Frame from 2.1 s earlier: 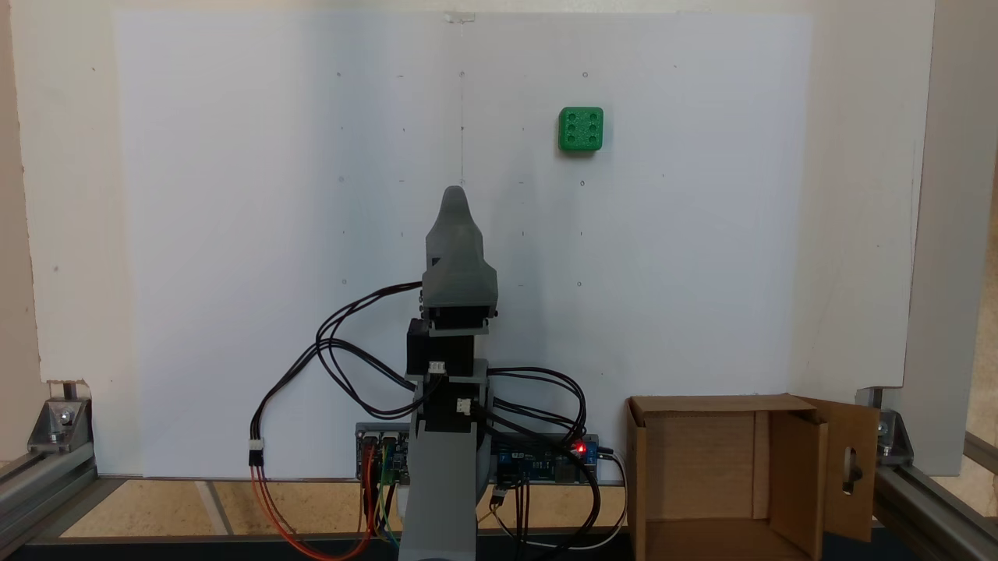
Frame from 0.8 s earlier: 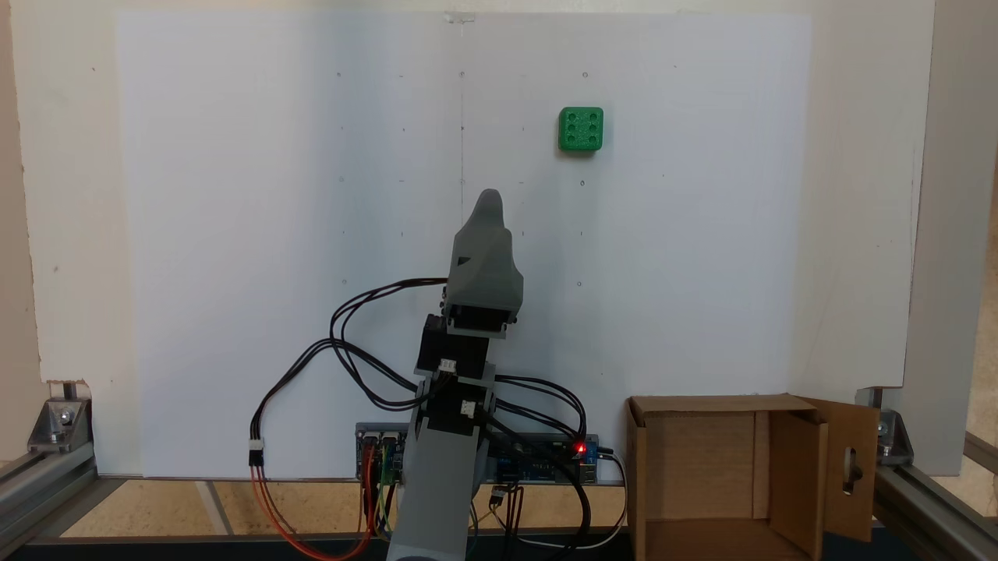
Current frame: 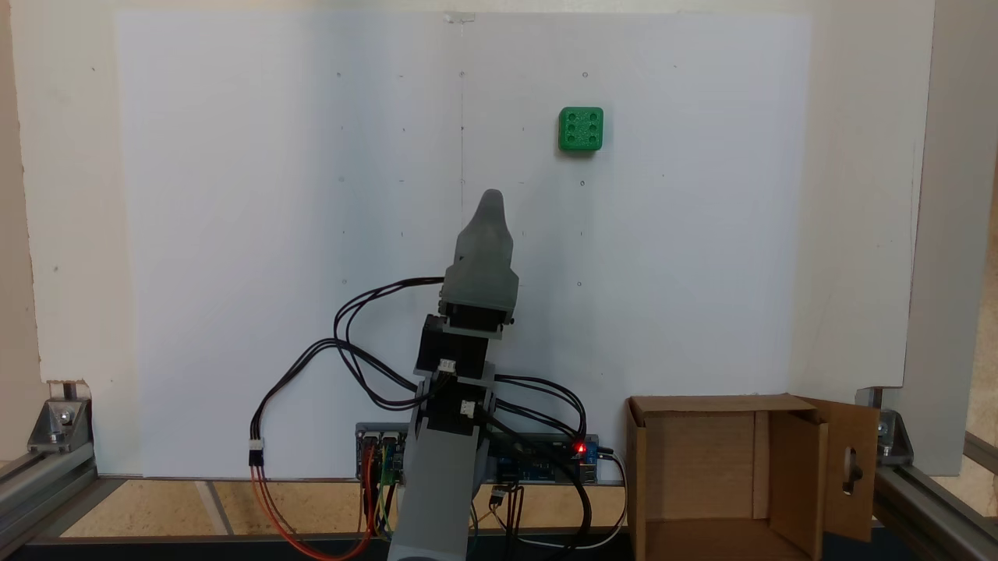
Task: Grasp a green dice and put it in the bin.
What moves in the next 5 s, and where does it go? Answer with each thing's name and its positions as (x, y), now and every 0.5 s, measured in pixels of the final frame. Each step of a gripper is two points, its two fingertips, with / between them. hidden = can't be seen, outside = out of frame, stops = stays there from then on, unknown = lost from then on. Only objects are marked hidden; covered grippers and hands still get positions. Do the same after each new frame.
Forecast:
gripper: (483, 234)/(484, 212) (496, 154)/(490, 175) (568, 92)/(542, 149) (572, 148)/(556, 223) (575, 131)/(567, 205) (585, 115)/(577, 189) (595, 94)/(584, 168) (593, 86)/(583, 157) (591, 73)/(583, 144) (588, 79)/(580, 147) (586, 81)/(579, 147)

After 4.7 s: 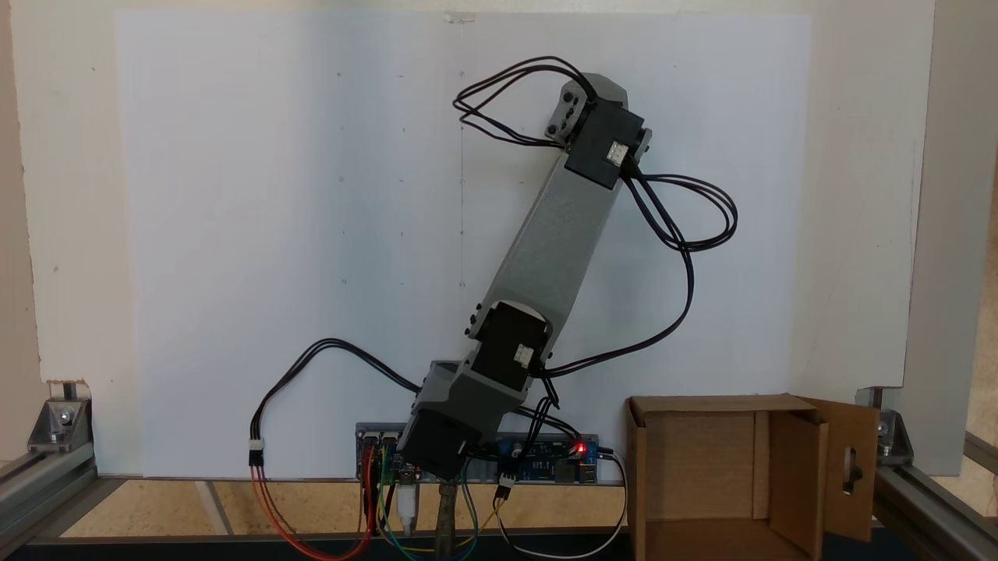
green dice: hidden (582, 129) (582, 129) (582, 129) (580, 134) hidden hidden (726, 473) (734, 443) stops
gripper: (587, 79)/(579, 147) (585, 83)/(578, 148) (591, 79)/(583, 141) (589, 90)/(583, 141) (588, 111)/(584, 141) (548, 149)/(542, 185) (759, 318)/(726, 334) (765, 485)/(730, 486) (866, 445)/(782, 446) (639, 153)/(599, 195) (436, 124)/(442, 157)

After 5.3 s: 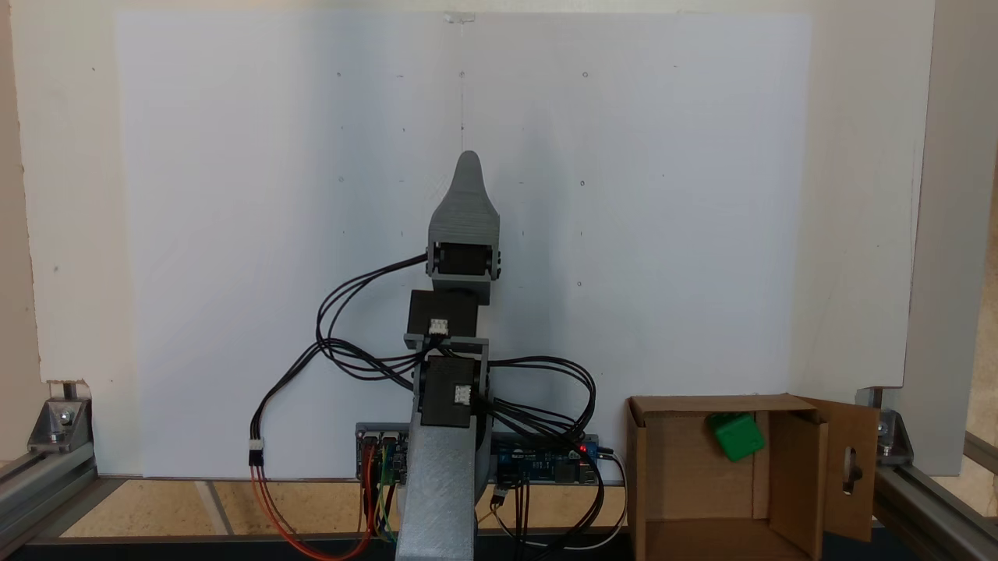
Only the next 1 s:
gripper: (464, 152)/(465, 181) (462, 194)/(464, 202) (452, 248)/(457, 217)

